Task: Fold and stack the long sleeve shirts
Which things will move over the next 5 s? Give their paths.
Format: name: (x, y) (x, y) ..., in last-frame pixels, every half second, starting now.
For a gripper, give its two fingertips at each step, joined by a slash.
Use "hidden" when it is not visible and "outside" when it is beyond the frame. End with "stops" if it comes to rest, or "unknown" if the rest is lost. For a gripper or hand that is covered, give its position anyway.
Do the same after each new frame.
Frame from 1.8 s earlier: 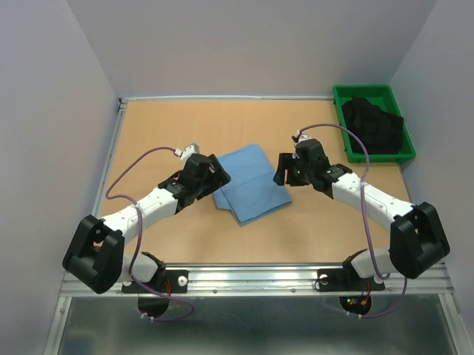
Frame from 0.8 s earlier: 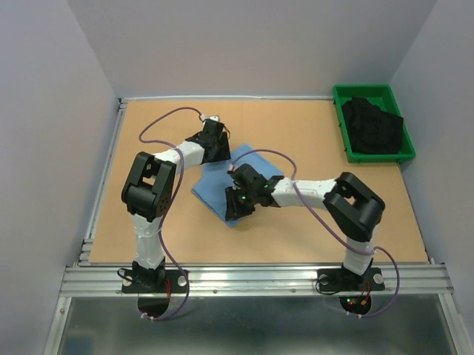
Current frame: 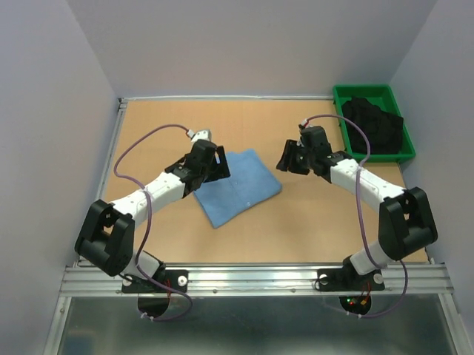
folded blue shirt: (234, 187) (227, 182) (222, 180) (222, 179) (222, 179) (221, 178) (221, 178) (221, 178) (227, 179) (245, 175) (275, 152)
robot's left gripper: (207, 173)/(227, 169) (197, 193)/(214, 188) (190, 163)/(211, 161) (248, 185)/(264, 201) (247, 200)/(257, 213) (250, 204)/(250, 204) (251, 197)/(251, 197) (252, 199)/(252, 199) (252, 199)/(255, 201) (198, 153)/(224, 156) (162, 167)/(186, 163)
robot's right gripper: (275, 168)/(285, 169) (272, 188)/(275, 188) (252, 193)/(267, 195) (291, 165)/(310, 173) (295, 172)/(314, 181) (292, 176)/(310, 186) (272, 176)/(285, 190) (242, 172)/(252, 185) (242, 185)/(242, 185) (265, 177)/(265, 177) (285, 151)/(285, 151)

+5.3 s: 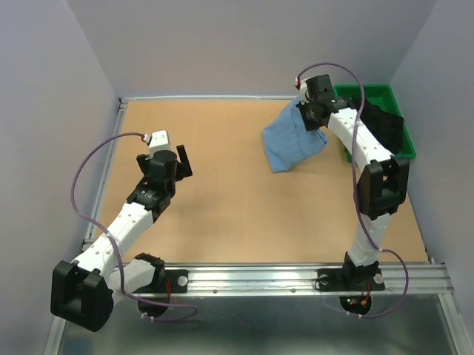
folded blue shirt: (293, 138) (323, 130) (282, 156) (264, 169) (264, 171) (262, 172) (262, 172) (260, 172) (270, 177) (302, 186) (315, 189)
robot's left gripper: (158, 167)/(182, 162) (156, 167)/(180, 161) (154, 167)/(178, 160) (155, 168)/(179, 159) (172, 169)/(193, 157) (203, 185)/(221, 173) (220, 186)/(234, 176) (225, 180)/(225, 180) (236, 176)/(236, 176) (276, 184)/(284, 188) (203, 154)/(221, 149)
robot's right gripper: (311, 125)/(311, 125) (311, 117)/(311, 117) (253, 179)/(253, 179) (236, 191)/(244, 176) (251, 179)/(258, 172) (250, 210)/(255, 206) (242, 207)/(248, 203) (243, 198)/(259, 191) (272, 164)/(293, 162) (295, 161)/(316, 164) (289, 179)/(307, 181)

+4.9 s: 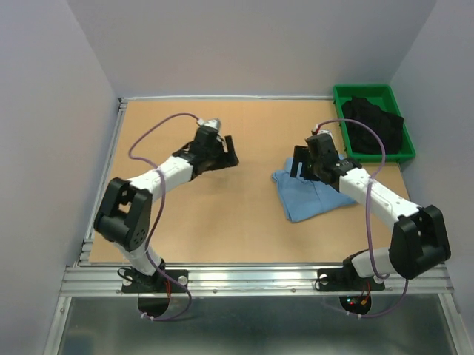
folded blue shirt: (315, 189) (315, 189) (336, 192) (333, 201) (324, 197) (324, 197) (321, 200) (320, 201) (322, 201) (355, 197) (373, 198)
robot's left gripper: (221, 165)/(239, 162) (165, 161)/(184, 153) (161, 165)/(180, 159) (161, 164)/(180, 157) stops
robot's right gripper: (293, 171)/(312, 174) (281, 180)/(299, 183) (310, 177)/(327, 185) (311, 191)/(325, 201) (296, 176)/(313, 184) (337, 170)/(354, 179) (337, 192)/(352, 206) (294, 189)/(313, 191) (292, 200)/(310, 200) (327, 191)/(345, 192) (347, 190)/(366, 191)

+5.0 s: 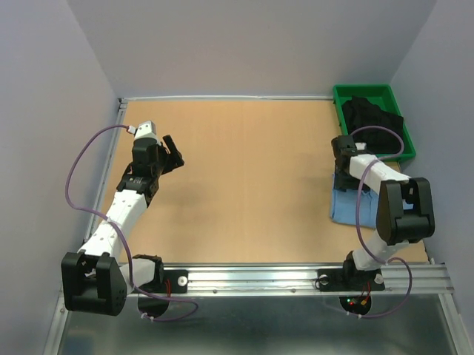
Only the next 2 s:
folded blue shirt: (373, 198) (373, 198) (387, 198) stops
robot's left gripper: (161, 161)/(180, 154) (162, 161)/(180, 154) (162, 162)/(181, 155) (162, 163)/(181, 156) (107, 175)/(132, 163)
robot's right gripper: (347, 190)/(366, 191) (321, 191)/(333, 196) (334, 202)/(347, 209) (344, 169)/(367, 181) (379, 168)/(406, 183)

